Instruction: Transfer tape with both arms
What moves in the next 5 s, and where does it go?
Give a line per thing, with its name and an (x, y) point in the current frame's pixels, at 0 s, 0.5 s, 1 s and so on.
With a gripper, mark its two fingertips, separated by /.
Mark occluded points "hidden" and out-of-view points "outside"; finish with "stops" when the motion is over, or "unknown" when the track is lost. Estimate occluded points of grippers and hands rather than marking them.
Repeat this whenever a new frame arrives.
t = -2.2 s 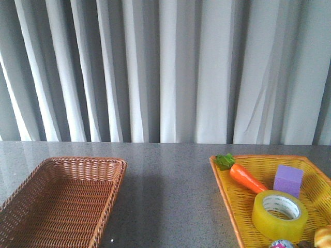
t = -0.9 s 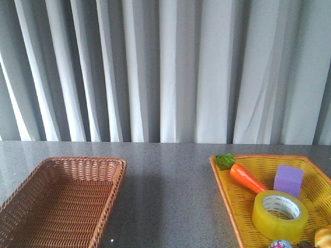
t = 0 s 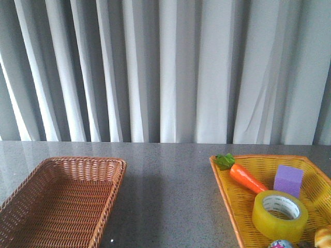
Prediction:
yellow tape roll: (280, 215) (280, 215) (280, 215) (280, 215) (280, 215) (275, 208) (248, 167) (211, 163) (175, 208) (174, 222) (174, 222)
robot's left gripper: outside outside outside/(17, 172) outside/(20, 192) outside/(19, 192) outside/(19, 193) outside/(18, 198) stops
robot's right gripper: outside outside (325, 160)/outside (293, 180)/(323, 183) (289, 208)/(316, 210) (294, 219)/(311, 220) (295, 204)/(303, 204) (202, 148)/(209, 146) (183, 207)/(189, 204) (181, 217)/(192, 211) (184, 165)/(207, 156)

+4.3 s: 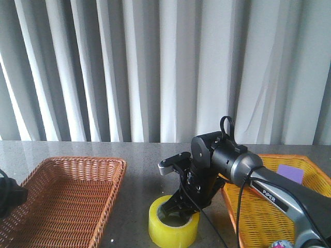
yellow tape roll: (174, 222) (174, 222) (174, 222) (174, 222) (174, 222) (174, 222) (174, 222) (175, 222) (177, 221) (171, 182) (83, 136)
robot's left gripper: outside/(18, 199) outside/(18, 199) outside/(19, 199) (5, 194)/(36, 192) (74, 140)/(99, 145) (140, 181)/(162, 188) (151, 201)/(174, 210) (152, 213)/(175, 220) (157, 221)/(165, 222) (154, 176)/(162, 178) (63, 134)/(72, 134)
robot's right gripper: (183, 217)/(190, 213) (172, 199)/(195, 189) (260, 97)/(280, 94) outside outside stops

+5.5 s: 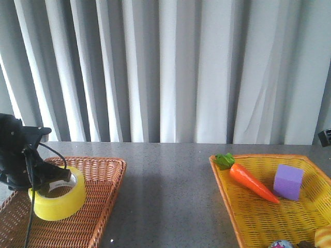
yellow tape roll: (57, 193) (59, 203) (59, 211) stops
robot's left gripper: (37, 191)/(46, 191) (35, 199)/(55, 199) (25, 163)/(49, 163) outside outside outside outside outside outside outside outside

